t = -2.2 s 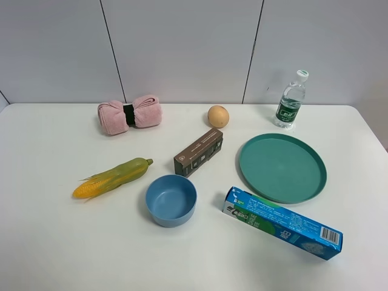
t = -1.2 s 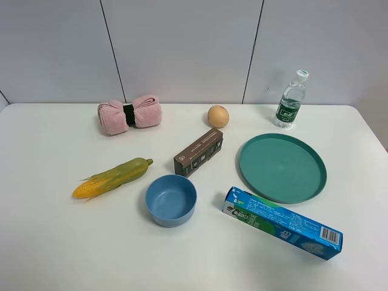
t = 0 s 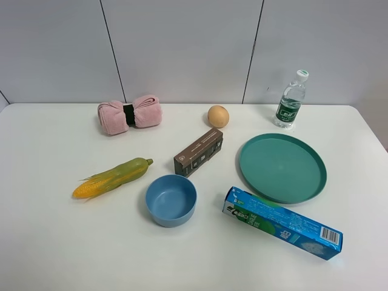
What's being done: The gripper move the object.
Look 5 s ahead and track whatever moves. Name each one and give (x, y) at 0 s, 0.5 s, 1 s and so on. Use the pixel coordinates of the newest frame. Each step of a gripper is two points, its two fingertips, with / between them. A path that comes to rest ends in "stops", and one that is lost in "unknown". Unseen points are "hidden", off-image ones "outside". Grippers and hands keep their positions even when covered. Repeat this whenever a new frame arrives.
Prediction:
black robot gripper: outside outside (322, 42)/(372, 51) (272, 44)/(315, 48) (215, 62)/(253, 59) (204, 96)/(237, 90) (201, 102)/(228, 95) (205, 110)/(228, 102) (204, 115)/(227, 107) (204, 122)/(226, 114) (208, 123)/(225, 115)

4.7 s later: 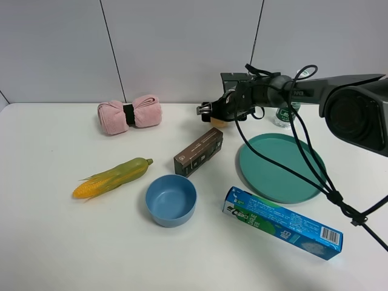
round orange-tan fruit: (218, 116) (219, 116) (210, 100) (201, 84) (181, 81) (161, 117) (164, 151) (168, 177) (171, 183) (172, 184) (175, 198)
black robot gripper: (204, 121)/(226, 113) (210, 124)/(223, 115) (202, 109)/(217, 99) (193, 93)/(210, 84) (174, 92)/(192, 80) (155, 130)/(171, 115) (158, 165)/(173, 148) (163, 189)/(177, 172) (166, 196)/(180, 179) (165, 196)/(182, 178) (156, 201)/(190, 178)

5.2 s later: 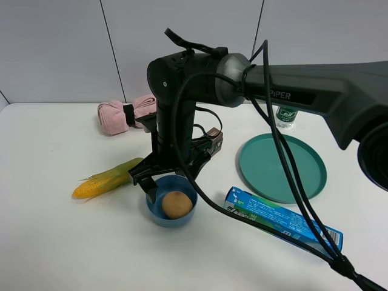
black robot gripper: (152, 203)/(193, 178) (152, 193)/(190, 170) (182, 126)/(223, 106) (216, 78)/(260, 62) (251, 48)/(300, 33) (300, 42)/(351, 29) (339, 65)/(387, 53) outside outside outside outside

